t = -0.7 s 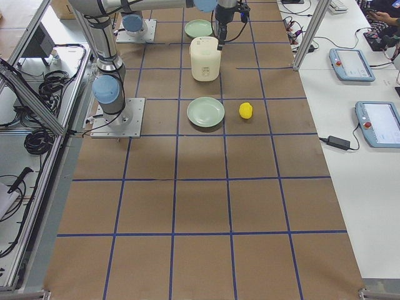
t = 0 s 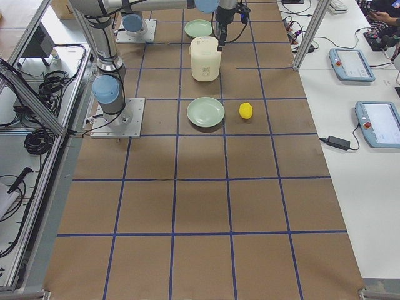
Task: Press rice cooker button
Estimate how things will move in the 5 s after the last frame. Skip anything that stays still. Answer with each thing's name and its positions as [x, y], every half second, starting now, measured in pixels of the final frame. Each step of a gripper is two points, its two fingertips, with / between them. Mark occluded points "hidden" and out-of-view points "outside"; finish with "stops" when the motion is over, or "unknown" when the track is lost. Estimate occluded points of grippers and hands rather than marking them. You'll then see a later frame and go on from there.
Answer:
cream rice cooker lid: [205, 46] [205, 46] [205, 46] [205, 46] [205, 46] [205, 46] [205, 46] [205, 46] [205, 41] [205, 36] [204, 30]
black robot gripper: [219, 51]/[221, 51] [219, 52]/[221, 52] [219, 50]/[221, 50] [216, 49]/[218, 49] [212, 49]/[213, 49] [207, 49]/[209, 49] [207, 51]/[209, 51] [207, 53]/[209, 53] [211, 48]/[213, 48] [215, 42]/[217, 42] [220, 36]/[222, 36]

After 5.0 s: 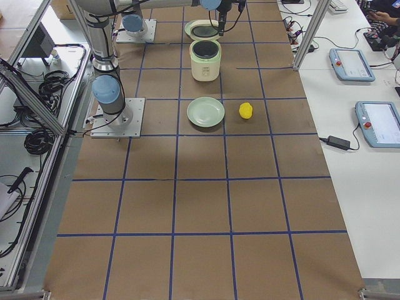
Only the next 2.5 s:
black robot gripper: [220, 36]/[222, 36] [222, 41]/[224, 41] [223, 47]/[225, 47] [225, 52]/[227, 52] [223, 55]/[225, 55] [221, 59]/[223, 59]

